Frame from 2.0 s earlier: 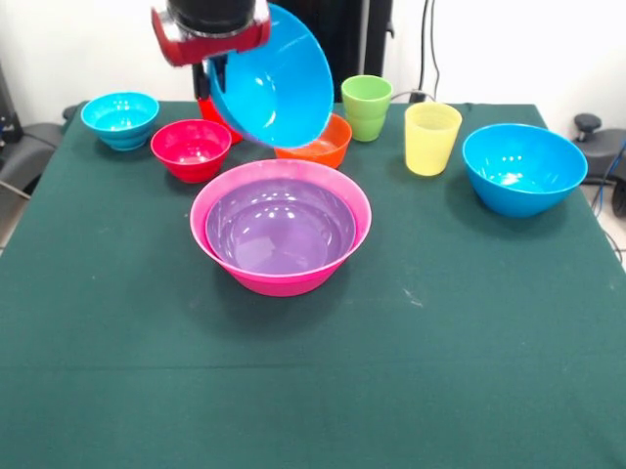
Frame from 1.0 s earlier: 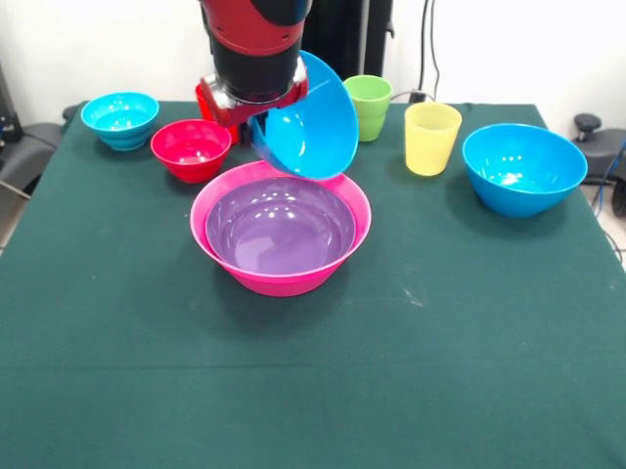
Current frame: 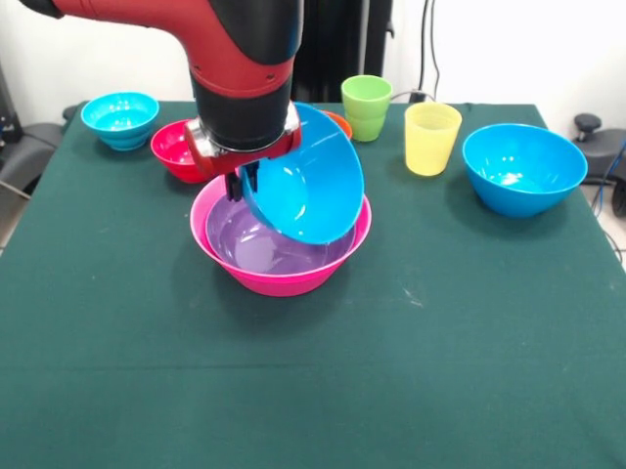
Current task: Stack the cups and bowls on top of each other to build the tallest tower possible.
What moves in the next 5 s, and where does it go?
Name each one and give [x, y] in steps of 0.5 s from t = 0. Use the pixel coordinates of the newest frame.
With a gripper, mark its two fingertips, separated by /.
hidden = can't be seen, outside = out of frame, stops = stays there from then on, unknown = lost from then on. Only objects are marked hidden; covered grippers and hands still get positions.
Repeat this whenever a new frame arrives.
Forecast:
large blue bowl: [301, 173] [303, 180] [302, 180] [272, 211] [277, 218] stops
gripper: [247, 197]/[247, 197] [248, 206]/[248, 206] [247, 205]/[247, 205] [265, 200]/[230, 211] [266, 199]/[230, 211] [267, 197]/[231, 209] [277, 170]/[241, 182] [285, 105]/[244, 116] [283, 55]/[238, 64] [356, 10]/[313, 18] outside

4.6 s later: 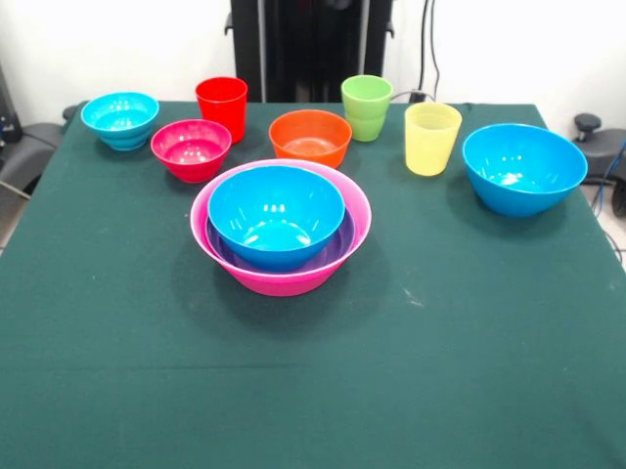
gripper: outside/[350, 6] outside outside [477, 13]/[438, 15] [471, 60]/[433, 63] [471, 66]/[435, 69] [475, 75]/[441, 78] [483, 80]/[450, 83] [490, 80]/[458, 82] [494, 77]/[463, 79] [532, 73]/[498, 74]

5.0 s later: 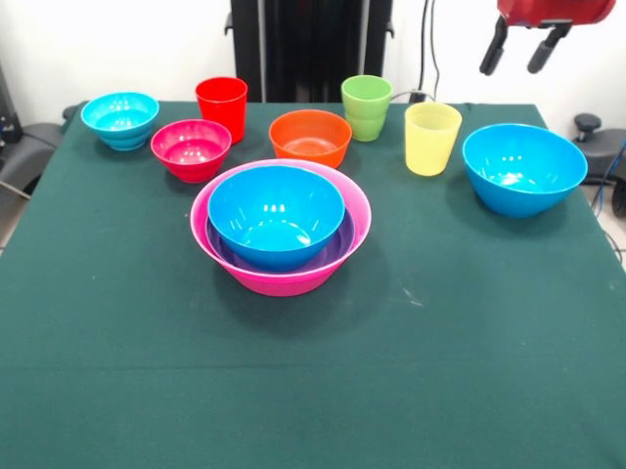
gripper: [536, 72]/[501, 74] [542, 82]/[505, 82] [488, 134]/[451, 133] [468, 141]/[432, 140] [498, 119]/[463, 119] [506, 106]/[470, 105] [490, 121]/[452, 121] [463, 148]/[421, 150] [509, 136]/[466, 140] [539, 132]/[496, 138] [528, 137]/[487, 143]

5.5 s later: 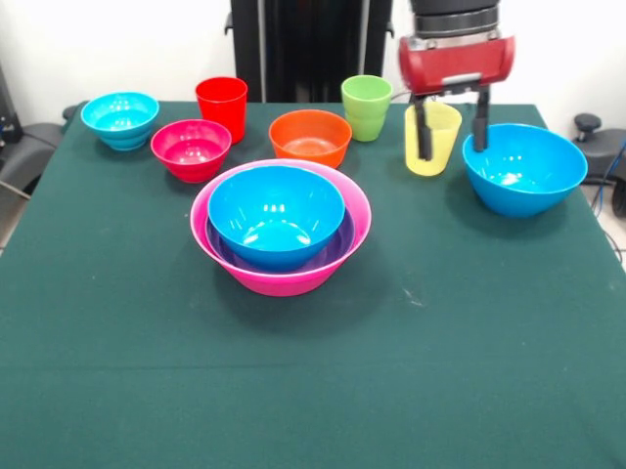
gripper: [474, 152]/[435, 158] [458, 153]/[420, 160] [511, 144]/[475, 152] [540, 139]/[506, 148] [542, 155]/[507, 164] [529, 164]/[494, 173] [518, 162]/[485, 171] [518, 165]/[486, 174] [491, 179]/[461, 188] [465, 189]/[437, 197] [461, 196]/[433, 203]

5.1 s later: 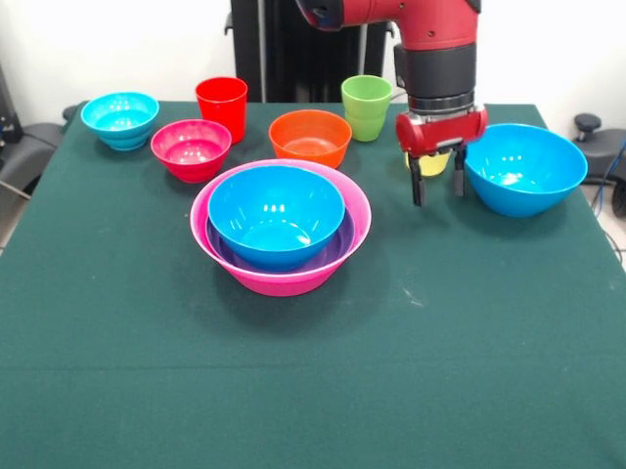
gripper: [460, 195]/[432, 203] [449, 174]/[418, 181] [464, 165]/[432, 172] [507, 157]/[479, 165] [516, 159]/[488, 168] [483, 169]/[454, 176] [474, 179]/[445, 185] [475, 181]/[447, 188] [470, 165]/[439, 170] [474, 155]/[442, 160] [513, 150]/[484, 157]

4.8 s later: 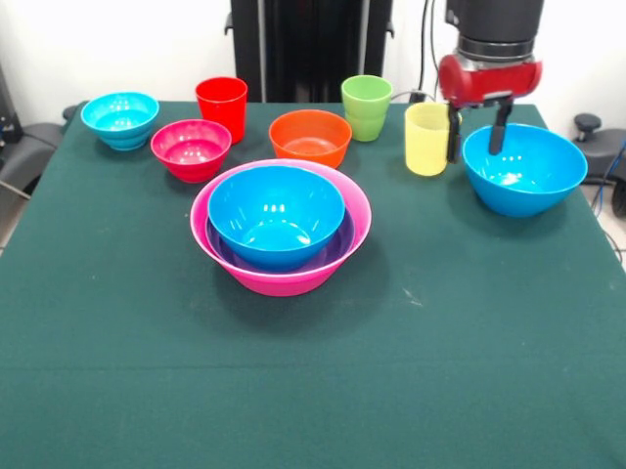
gripper: [494, 154]/[464, 160] [519, 152]/[491, 158] [483, 191]/[455, 197] [453, 199]/[426, 205] [461, 191]/[432, 196] [452, 155]/[419, 159] [480, 147]/[448, 152] [517, 140]/[488, 146] [508, 145]/[479, 151] [480, 160]/[452, 166] [472, 164]/[445, 169]

